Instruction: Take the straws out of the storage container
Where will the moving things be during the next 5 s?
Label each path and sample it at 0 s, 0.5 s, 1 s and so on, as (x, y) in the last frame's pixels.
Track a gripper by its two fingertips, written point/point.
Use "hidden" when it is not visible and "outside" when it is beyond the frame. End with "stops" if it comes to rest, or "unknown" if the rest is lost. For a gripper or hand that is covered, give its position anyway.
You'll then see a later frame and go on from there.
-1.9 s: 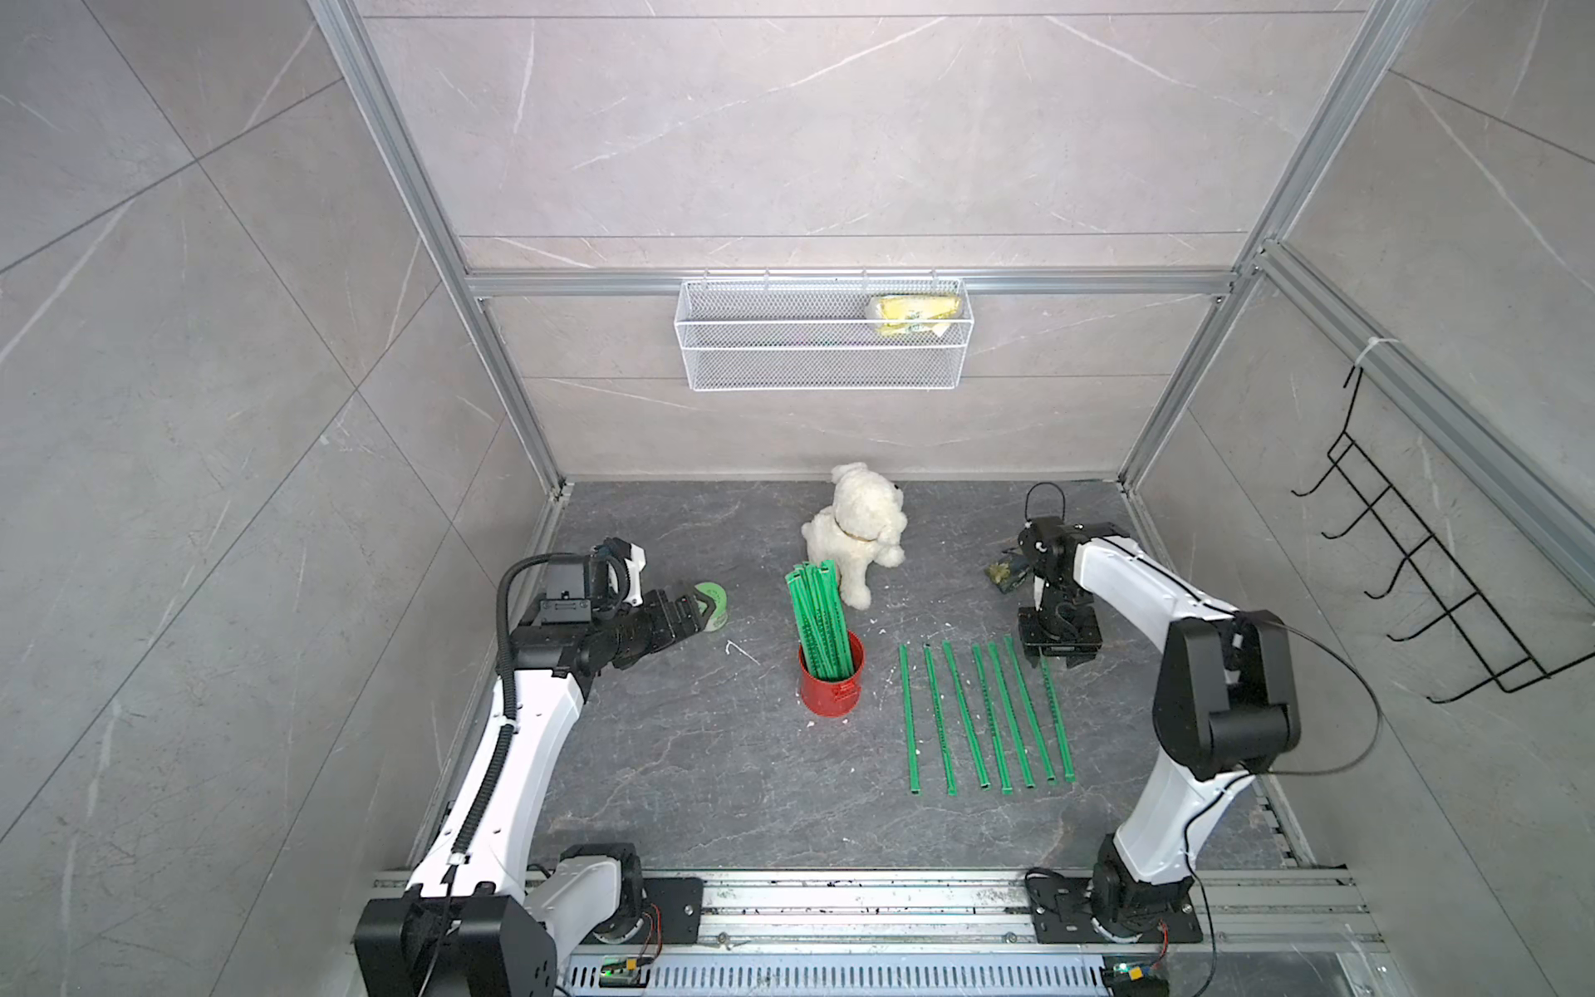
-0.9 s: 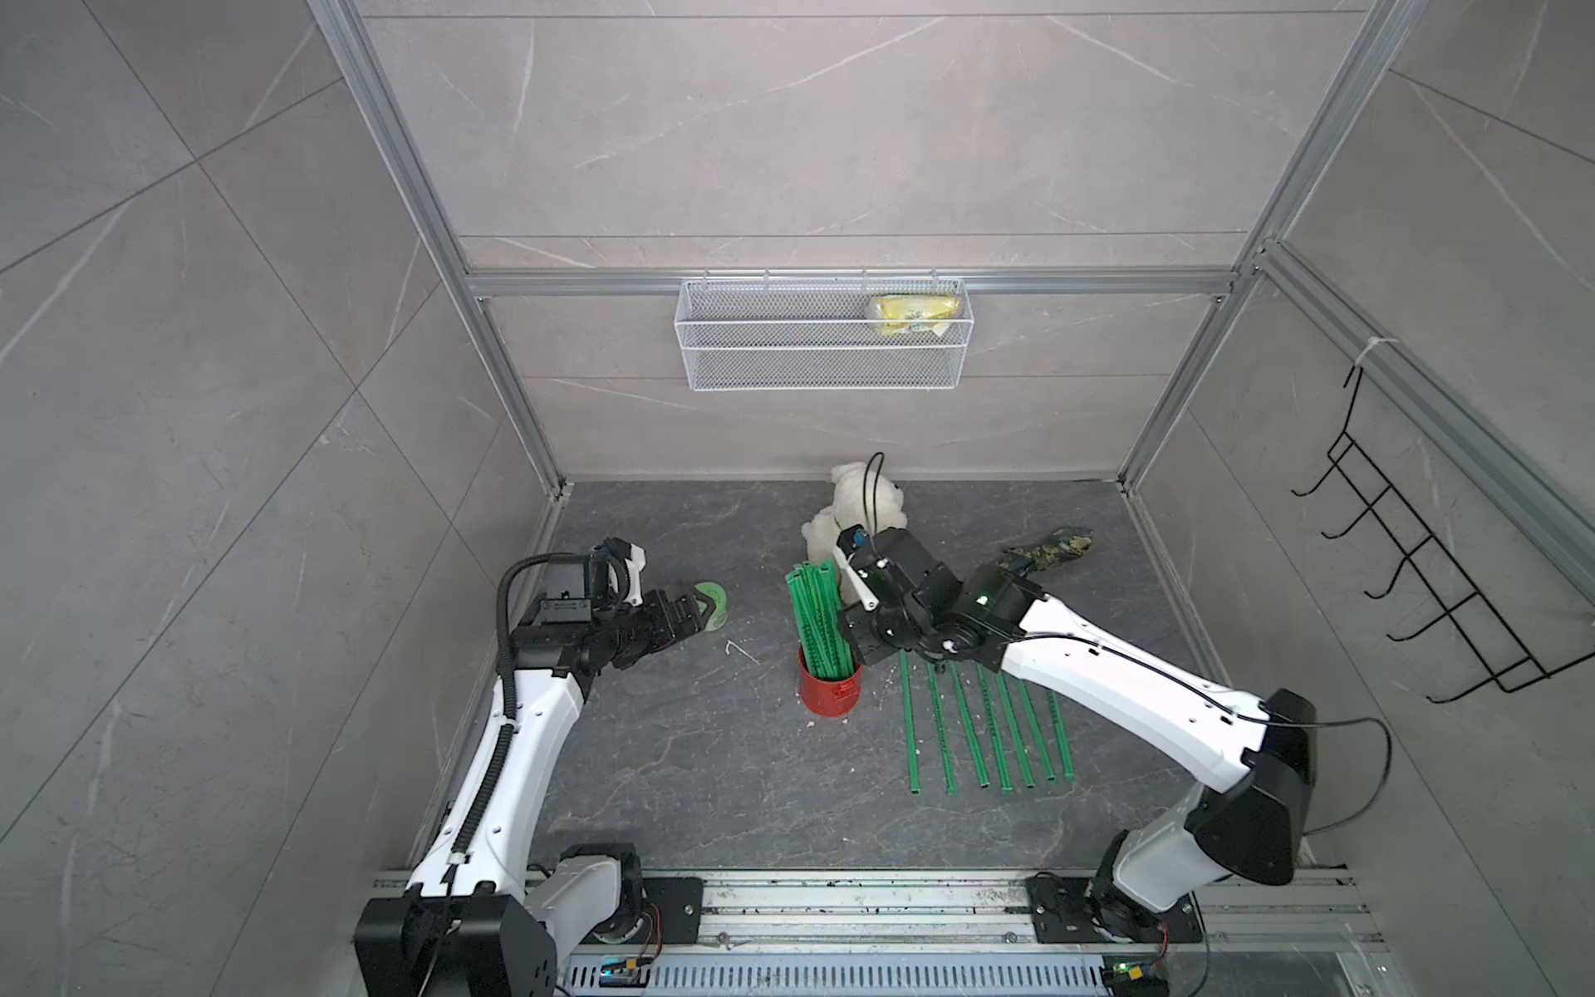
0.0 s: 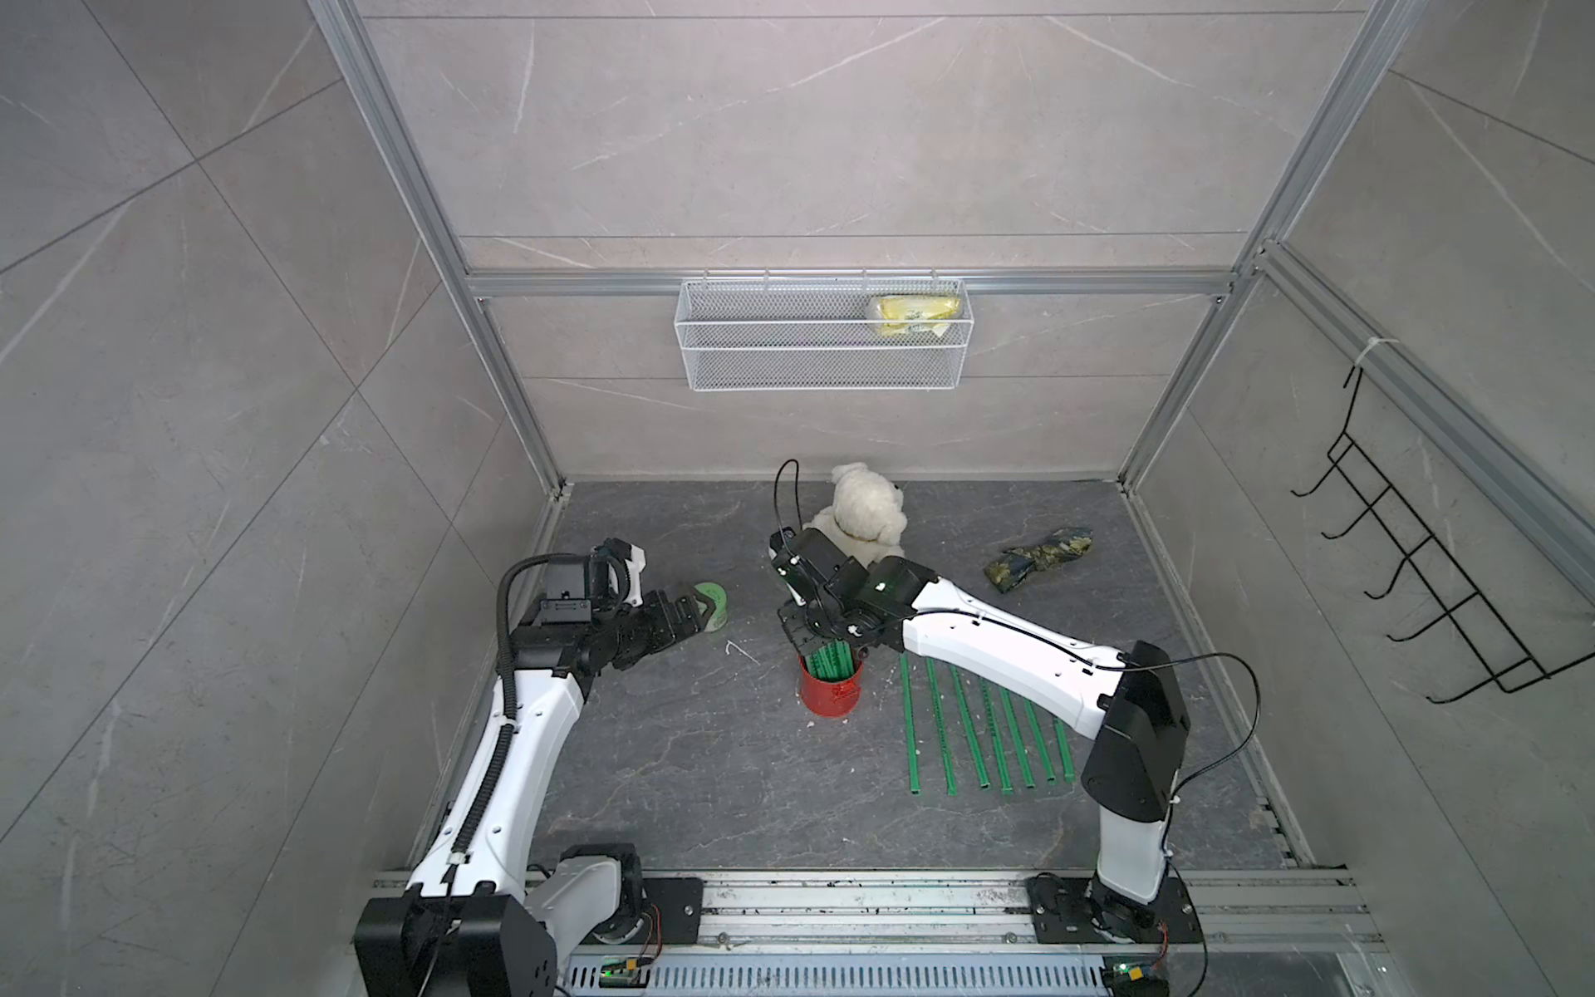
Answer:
green straw: (830, 628) (830, 628) (830, 628) (830, 628) (830, 628) (833, 623) (843, 604) (872, 548) (1024, 606) (1084, 663) (1077, 700)
right gripper: (790, 608)/(802, 631) (792, 606)/(804, 627) (793, 607)/(803, 624) (797, 607)/(805, 621) (804, 606)/(810, 617) (816, 604)/(821, 614) (834, 590)/(839, 600) (867, 536)/(875, 548) (1012, 573)/(1022, 573) (1072, 623)/(1082, 623) (1067, 648)/(1077, 648)

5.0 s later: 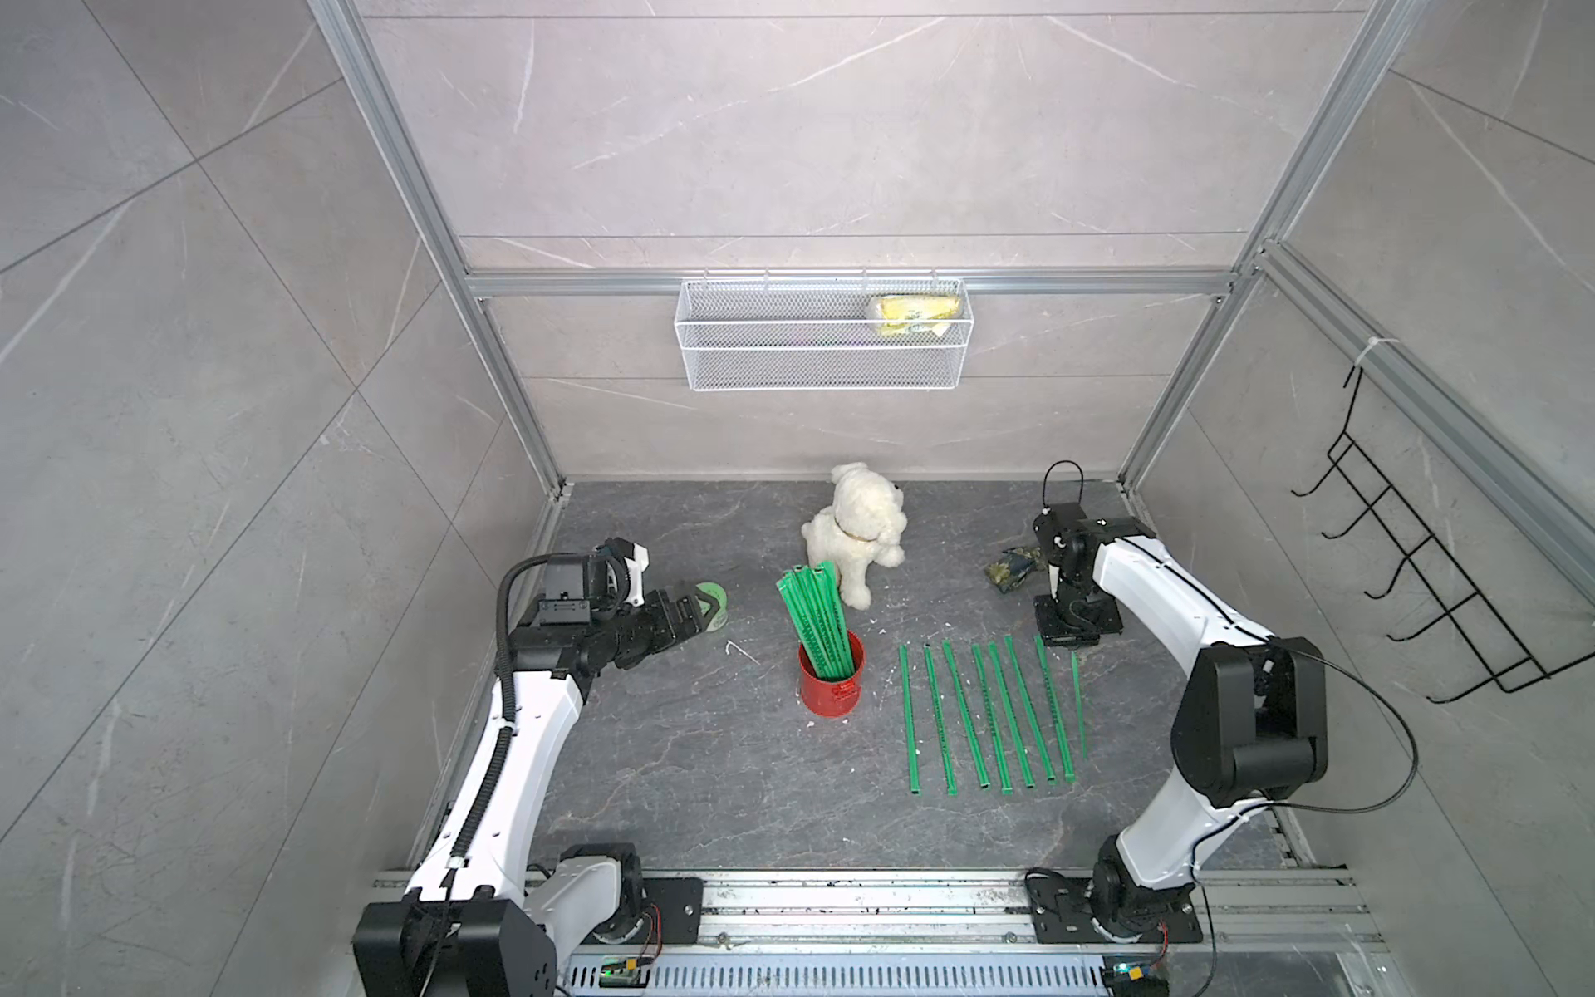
right gripper: (1067, 648)/(1077, 648) (1069, 656)/(1079, 656) (1069, 663)/(1079, 663) (1060, 654)/(1079, 654) (1052, 646)/(1079, 646) (940, 598)/(952, 621) (862, 618)/(872, 638) (840, 613)/(850, 633) (833, 602)/(843, 624) stops

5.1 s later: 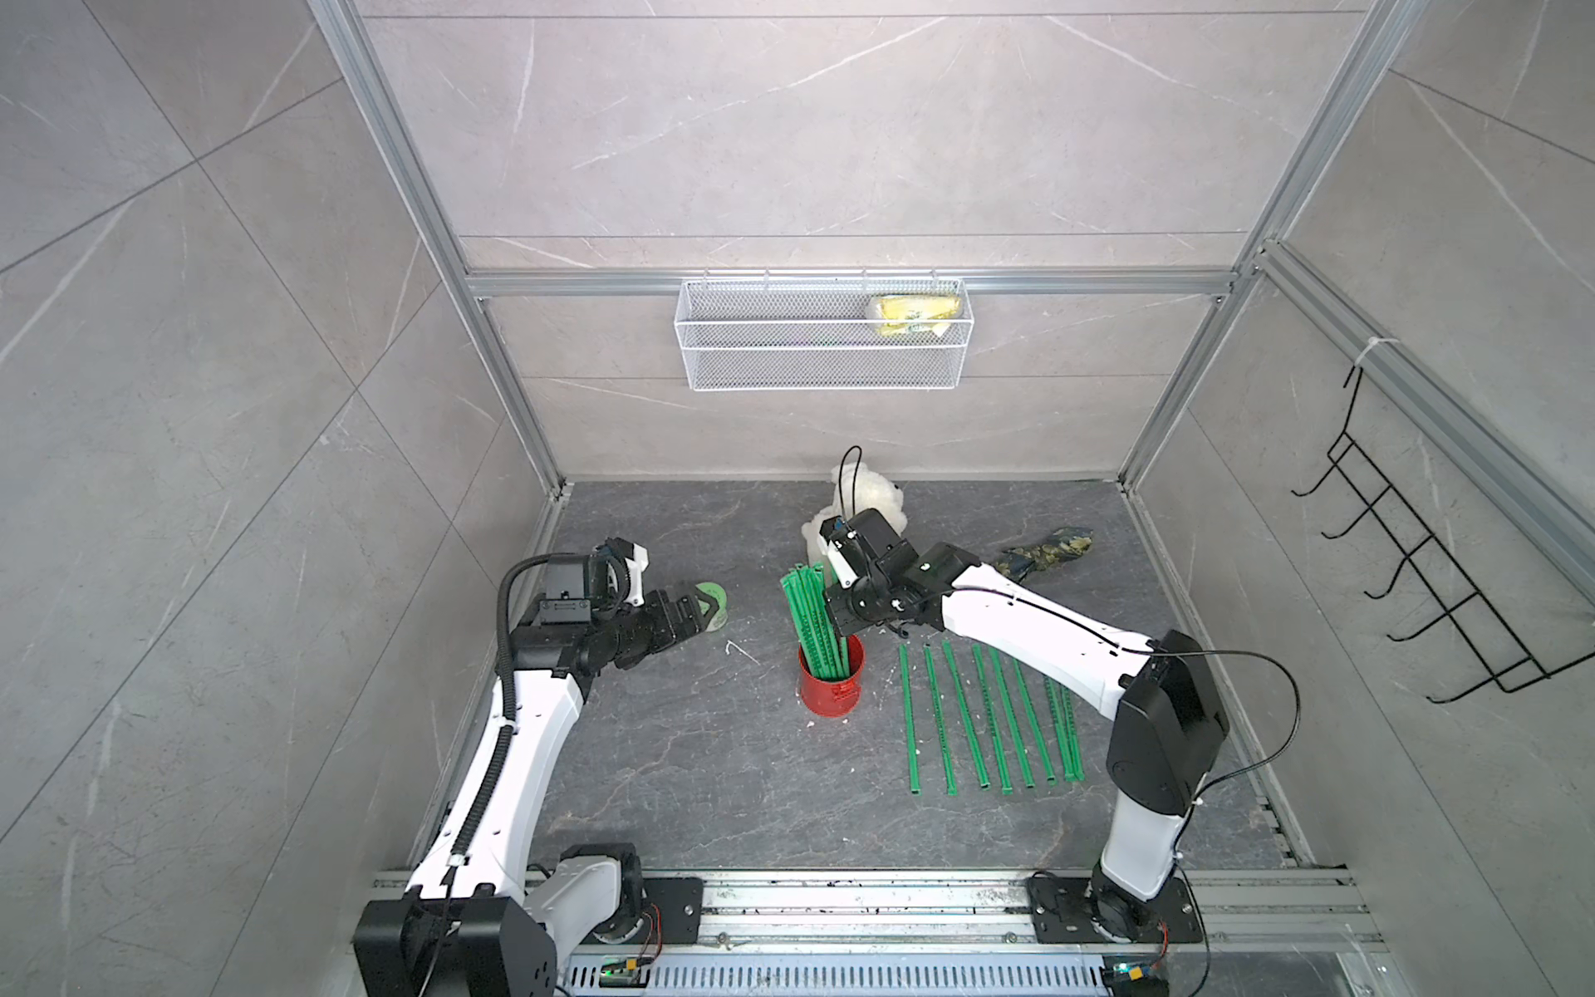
green straw: (837, 628) (850, 616) (865, 581) (878, 602) (904, 641) (908, 703) (898, 718) (885, 732) (872, 735) stops
right gripper: (832, 606)/(837, 616) (842, 593)/(850, 603) (862, 561)/(870, 571) (872, 580)/(880, 588) (893, 609)/(903, 609) (896, 654)/(906, 654) (888, 668)/(898, 668) (881, 681)/(894, 681) (882, 663)/(901, 669) (871, 629)/(882, 645) (839, 621)/(849, 639)

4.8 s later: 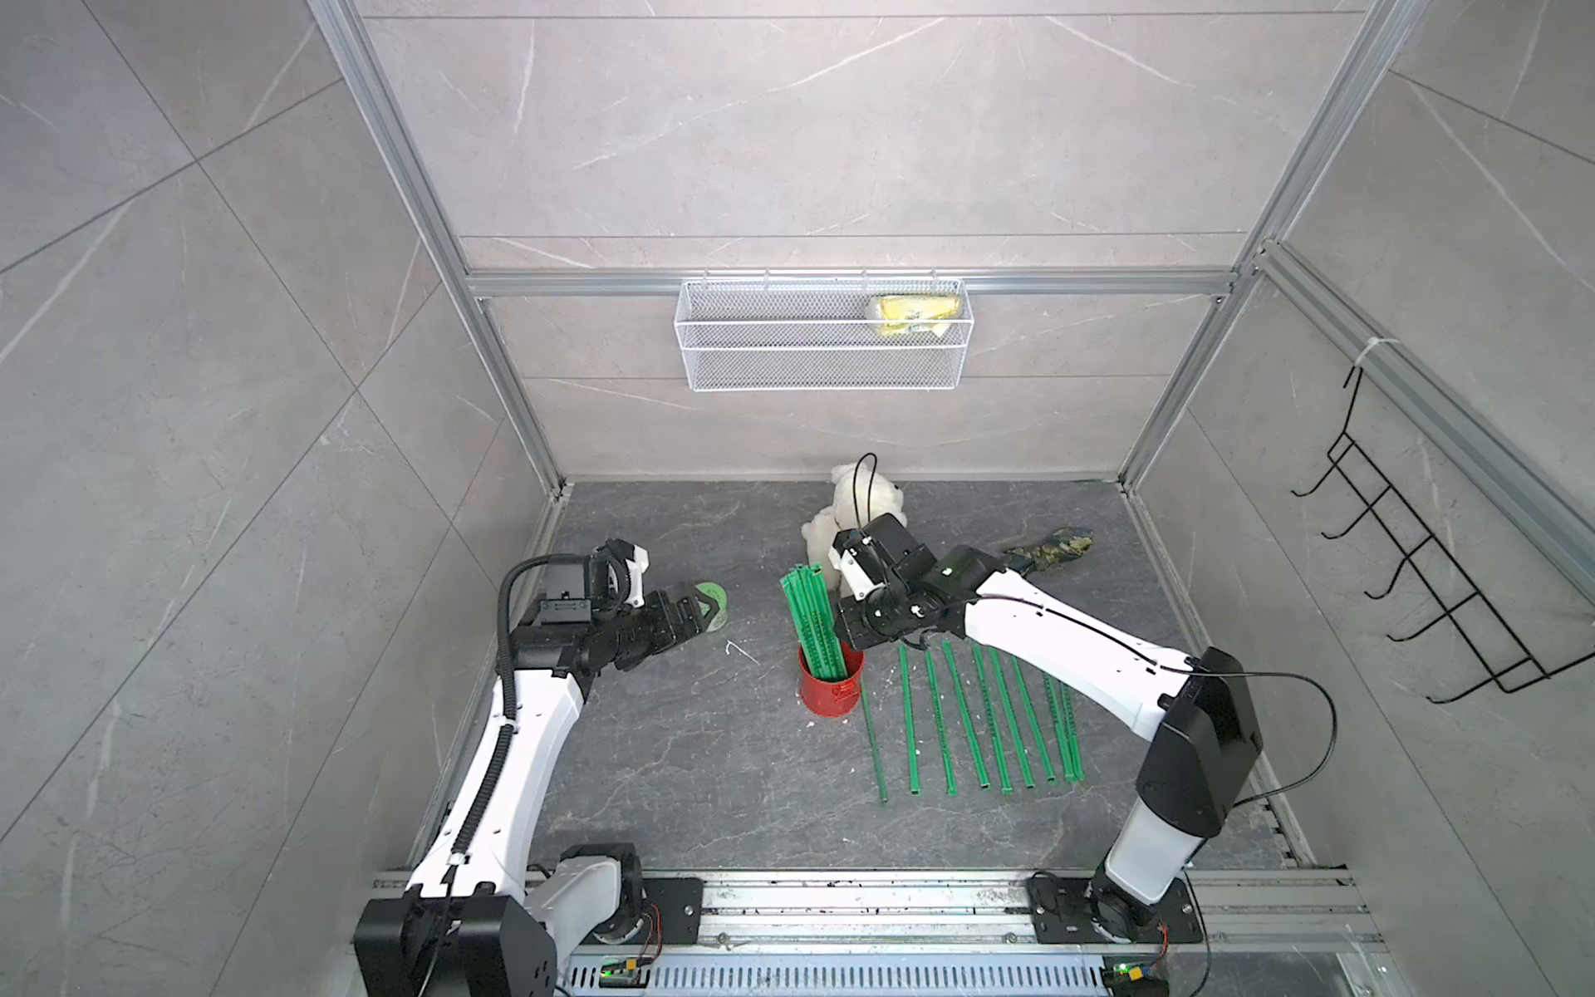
green straw: (827, 631) (827, 631) (827, 631) (827, 631) (829, 631) (835, 629) (849, 619) (926, 588) (1036, 617) (1096, 680) (1102, 706)
right gripper: (842, 623)/(852, 641) (833, 618)/(843, 637) (826, 616)/(836, 634) (824, 616)/(832, 630) (825, 617)/(831, 628) (832, 618)/(837, 628) (845, 612)/(852, 622) (921, 583)/(929, 593) (1030, 600)/(1039, 604) (1087, 644)/(1097, 644) (1094, 668)/(1104, 668)

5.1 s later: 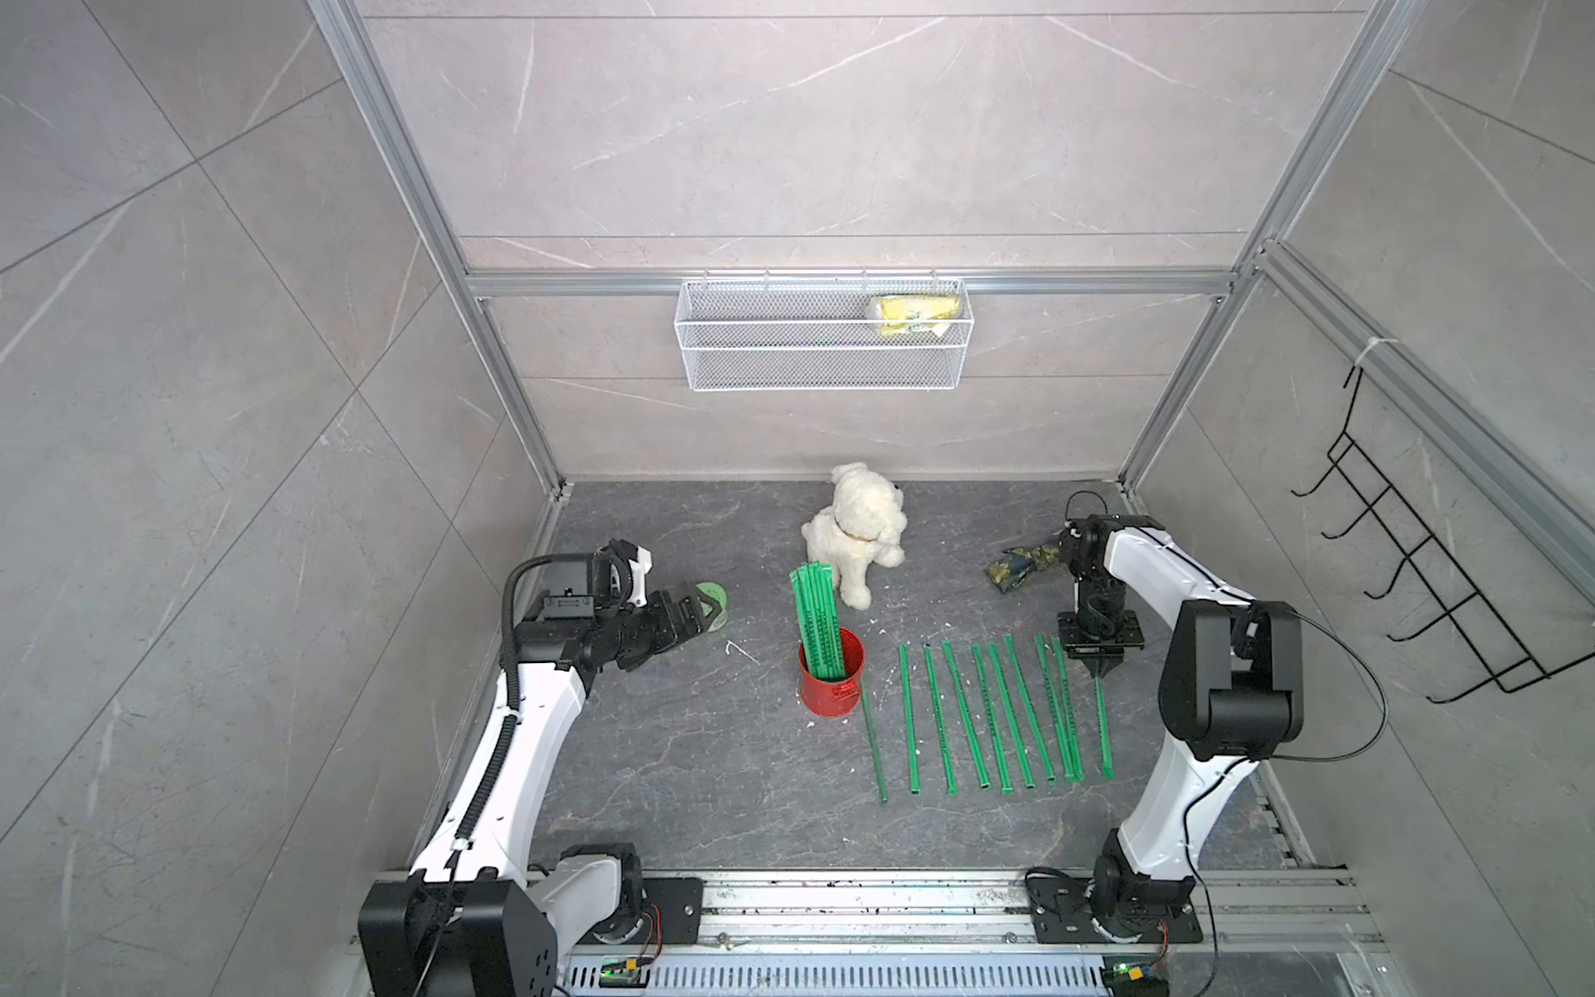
right gripper: (1094, 673)/(1104, 673) (1089, 680)/(1099, 680) (1082, 679)/(1101, 679) (1051, 647)/(1071, 658) (974, 623)/(986, 643) (885, 621)/(896, 641) (839, 616)/(849, 636) (829, 610)/(839, 630) stops

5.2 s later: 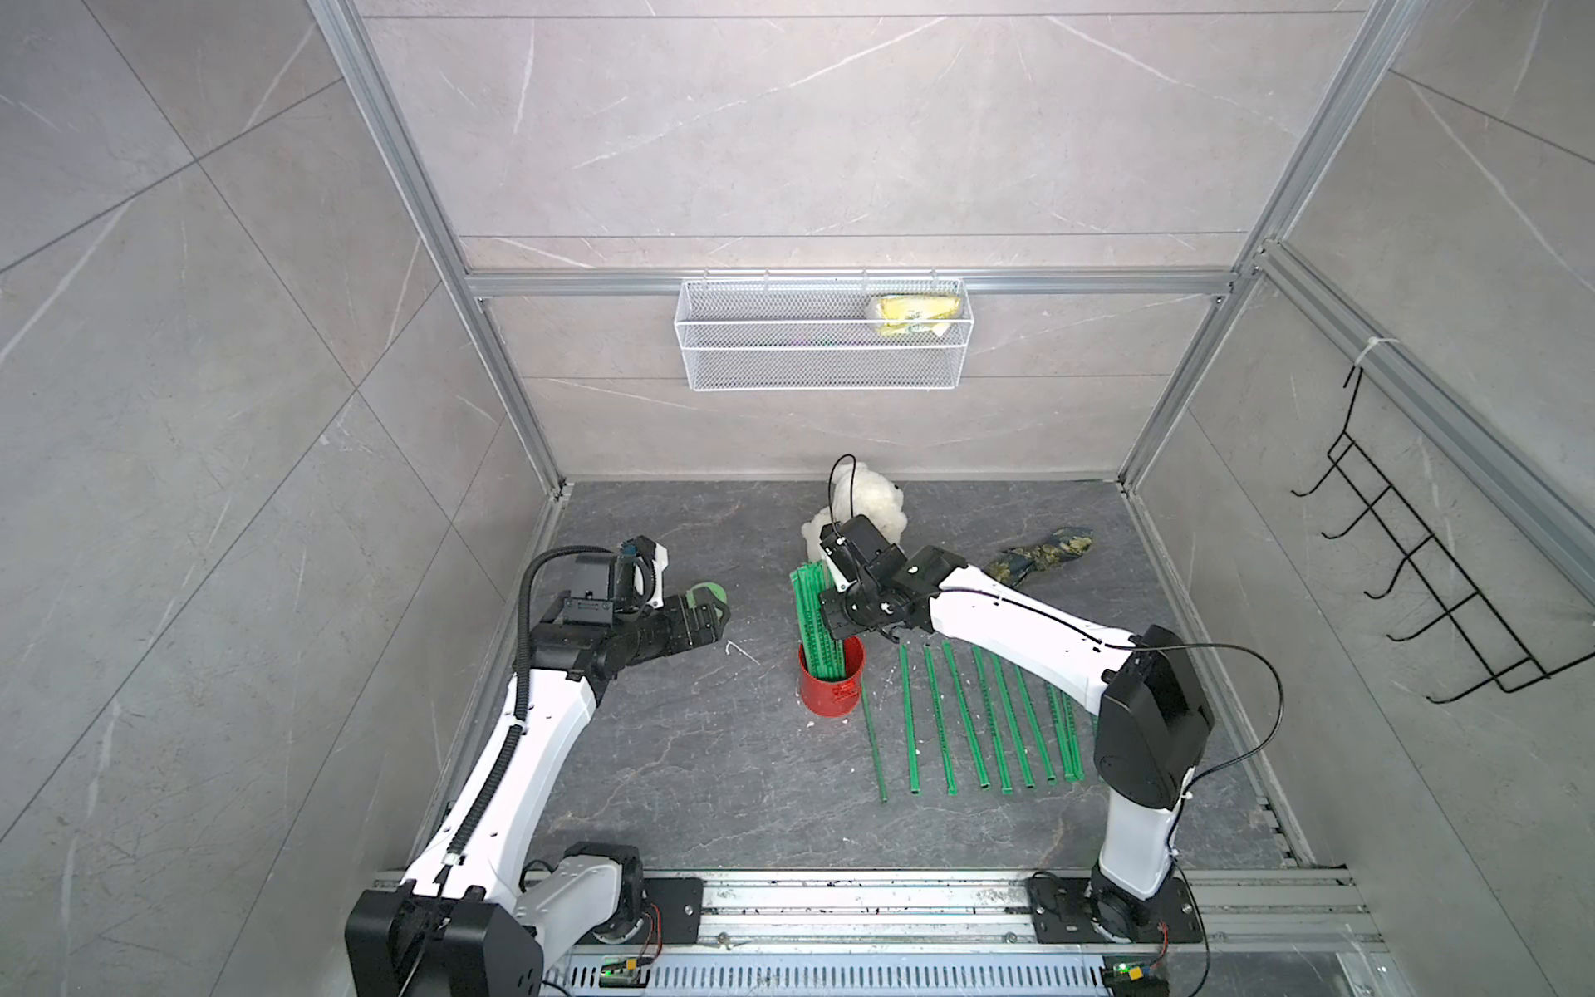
green straw: (832, 628) (847, 618) (897, 577) (1045, 579) (1130, 685) (1134, 695) (1129, 700) stops
left gripper: (728, 608)/(720, 628) (728, 608)/(720, 628) (728, 609)/(720, 629) (728, 611)/(721, 631) (730, 614)/(723, 634) (730, 616)/(723, 636) (730, 616)/(723, 636) (730, 616)/(723, 636) (730, 616)/(723, 636) (742, 613)/(736, 634) (763, 608)/(758, 631)
right gripper: (827, 611)/(832, 621) (840, 596)/(847, 606) (892, 556)/(900, 566) (1041, 550)/(1051, 556) (1118, 638)/(1128, 638) (1127, 653)/(1136, 653) (1124, 658)/(1134, 658) (1121, 663)/(1134, 663) (1115, 665)/(1135, 665) (1120, 647)/(1137, 656) (1134, 616)/(1139, 641)

